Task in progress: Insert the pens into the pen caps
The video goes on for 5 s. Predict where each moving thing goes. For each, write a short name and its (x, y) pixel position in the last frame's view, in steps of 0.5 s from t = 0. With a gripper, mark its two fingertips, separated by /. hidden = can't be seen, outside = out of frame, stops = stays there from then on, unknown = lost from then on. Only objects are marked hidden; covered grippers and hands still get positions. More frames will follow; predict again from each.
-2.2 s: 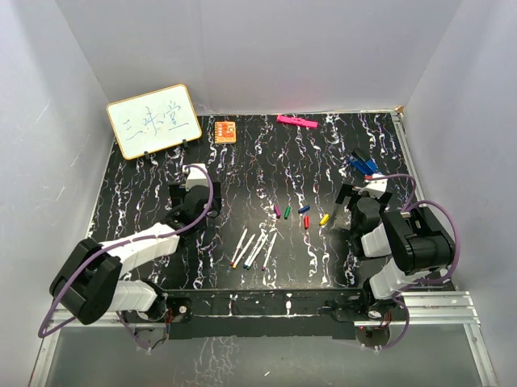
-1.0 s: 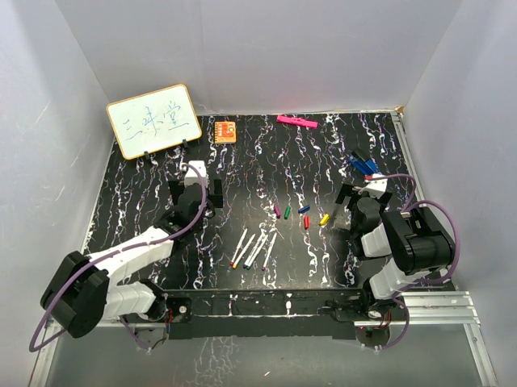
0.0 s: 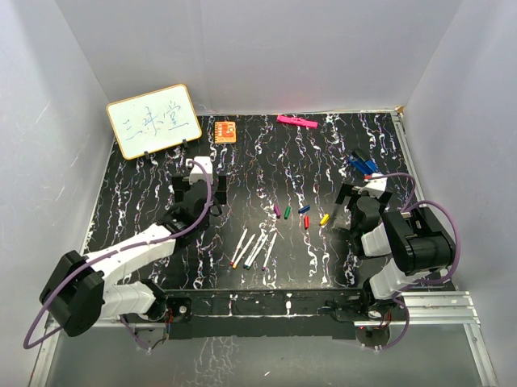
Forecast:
robot's left gripper: (186, 183)/(217, 183) (188, 190)/(219, 190) (196, 206)/(216, 206) (212, 220)/(227, 221) (221, 232)/(235, 234) (223, 245)/(236, 248) (226, 246)/(239, 249) (226, 246)/(238, 250) (227, 247)/(234, 250) stops
robot's right gripper: (347, 185)/(375, 192) (344, 150)/(372, 159) (351, 152)/(377, 166) (343, 157)/(370, 168) (332, 166)/(359, 175) (333, 170)/(358, 178) (333, 170)/(356, 177) (334, 170)/(356, 177) (336, 168)/(358, 176) (342, 171)/(352, 175) (316, 198)/(330, 200)

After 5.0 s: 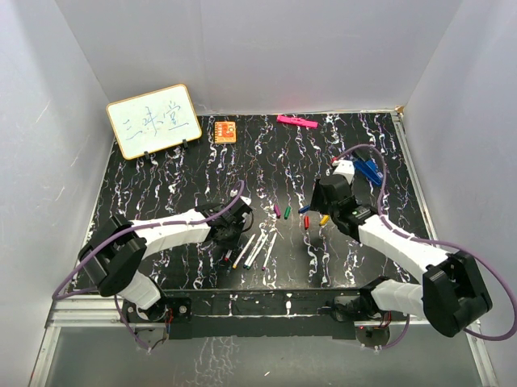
white pen with red end: (235, 244) (235, 244) (235, 244) (235, 244) (234, 238) (236, 225) (252, 210) (265, 207) (268, 207) stops
red pen cap: (306, 222) (306, 222) hidden (305, 223) hidden hidden (285, 176) (278, 171) (277, 173) (278, 174) (277, 179)
robot's left gripper: (231, 246)/(234, 247) (231, 246)/(233, 247) (231, 246)/(233, 247) (231, 246)/(233, 247) (230, 245)/(233, 246) (231, 226)/(234, 226) (251, 215)/(253, 216) (263, 212)/(265, 213) (268, 214)/(270, 215) stops
robot's right gripper: (315, 199)/(330, 201) (311, 217)/(318, 217) (306, 219)/(314, 220) (304, 219)/(310, 219) (305, 220)/(307, 220) (297, 185)/(300, 185) (287, 169)/(289, 169) (278, 166)/(280, 165) (279, 167)/(280, 167) (279, 169)/(281, 169) (279, 173)/(281, 173)

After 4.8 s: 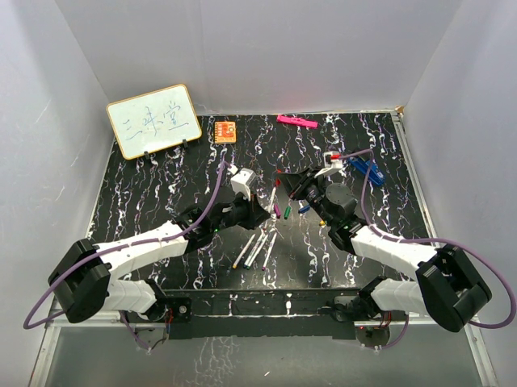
white pen with red end: (271, 206) (271, 206) (270, 207) (270, 207) (267, 207) (264, 206) (261, 205) (255, 203) (249, 200) (245, 199) (242, 199)
red pen cap: (277, 178) (277, 180) (276, 180) (275, 180) (271, 181) (267, 179) (264, 179) (257, 179) (249, 178) (247, 178) (243, 179)
robot's left gripper: (268, 214)/(270, 214) (269, 216)/(271, 217) (268, 216)/(270, 217) (267, 214)/(269, 215) (267, 214)/(268, 215) (263, 211)/(265, 212) (260, 207)/(262, 207) (256, 205)/(258, 206) (248, 201)/(250, 202) (243, 200)/(245, 200) (241, 200)/(243, 201)
robot's right gripper: (279, 173)/(281, 173) (279, 174)/(280, 174) (278, 174)/(279, 174) (276, 175)/(278, 175) (272, 177)/(273, 177) (267, 175)/(269, 175) (263, 177)/(265, 177) (259, 177)/(260, 177) (248, 176)/(249, 176) (246, 179)/(248, 178) (244, 179)/(246, 178)

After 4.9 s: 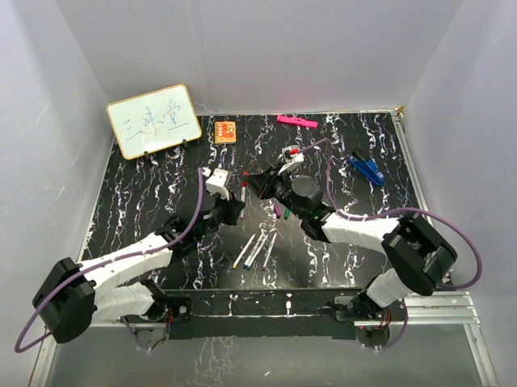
white pen with red end: (243, 199) (238, 198) (230, 198) (222, 197) stops
red pen cap: (244, 179) (238, 177) (230, 180) (223, 180) stops
robot's left gripper: (241, 200)/(243, 200) (237, 200)/(240, 201) (228, 204)/(230, 204) (220, 202)/(223, 202) (218, 201)/(222, 201) (214, 198)/(224, 197) (217, 204)/(228, 205) (228, 234)/(238, 237) (233, 245)/(242, 249) (233, 249)/(243, 253) (232, 253)/(241, 257)
robot's right gripper: (244, 179)/(246, 178) (238, 173)/(243, 172) (253, 155)/(282, 151) (275, 146)/(304, 148) (285, 153)/(313, 156) (286, 158)/(315, 161) (294, 164)/(312, 167) (306, 169)/(319, 172) (311, 174)/(323, 178) stops

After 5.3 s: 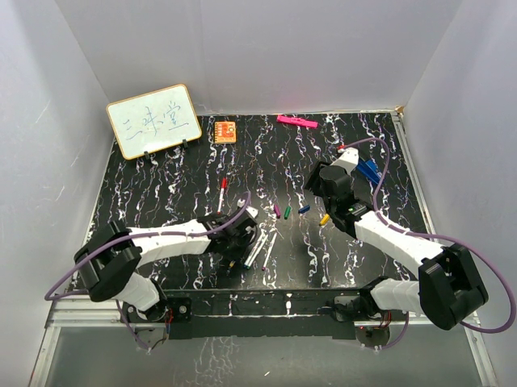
white pen with yellow end: (242, 250) (242, 250) (242, 250) (242, 250) (240, 251) (238, 246) (237, 244) (236, 242) (236, 238) (242, 227) (262, 216)
yellow pen cap: (324, 219) (324, 219) (324, 219) (324, 219) (324, 219) (324, 219) hidden hidden hidden (289, 172) (284, 170)
robot's left gripper: (232, 253)/(241, 257) (235, 250)/(243, 254) (239, 252)/(242, 254) (238, 253)/(241, 255) (236, 253)/(239, 254) (234, 246)/(237, 248) (231, 245)/(234, 246) (231, 244)/(234, 245) (231, 240)/(234, 242) (239, 227)/(242, 228) (261, 219)/(264, 220)
robot's right gripper: (310, 174)/(323, 178) (310, 176)/(323, 180) (313, 175)/(325, 179) (320, 185)/(331, 189) (324, 204)/(336, 209) (323, 211)/(335, 216) (321, 216)/(332, 220) (323, 217)/(327, 218) (323, 217)/(325, 217) (299, 175)/(301, 175) (282, 164)/(284, 164)

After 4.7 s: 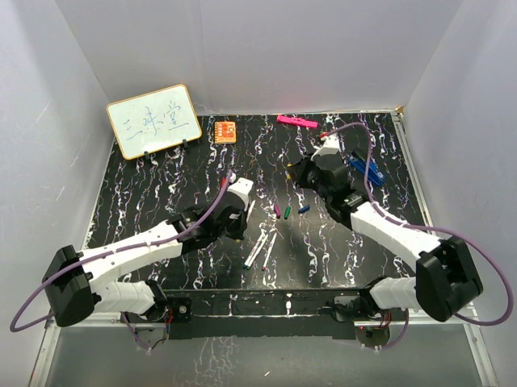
white pen with yellow end: (246, 221) (270, 213) (274, 206) (277, 204) (278, 200) (277, 199) (275, 201) (274, 201) (270, 198) (265, 194) (260, 188)
yellow pen cap: (289, 172) (282, 169) (288, 168) (284, 170) (280, 172) (279, 172) (277, 175) (274, 177) (268, 177) (262, 173) (261, 167)
robot's left gripper: (243, 224)/(246, 225) (269, 217)/(271, 218) (274, 210)/(277, 211) (277, 208)/(279, 209) (278, 208)/(280, 209) (277, 207)/(279, 208) (276, 206)/(278, 207) (274, 203)/(276, 204) (269, 198)/(271, 199) (263, 195)/(265, 196) (259, 193)/(261, 194)
robot's right gripper: (290, 168)/(291, 168) (282, 164)/(283, 164) (290, 163)/(291, 162) (284, 165)/(285, 164) (281, 167)/(282, 166) (281, 166)/(282, 166) (279, 168)/(280, 167) (274, 174)/(274, 173) (268, 173)/(269, 172) (261, 173)/(262, 172) (260, 170)/(262, 170)

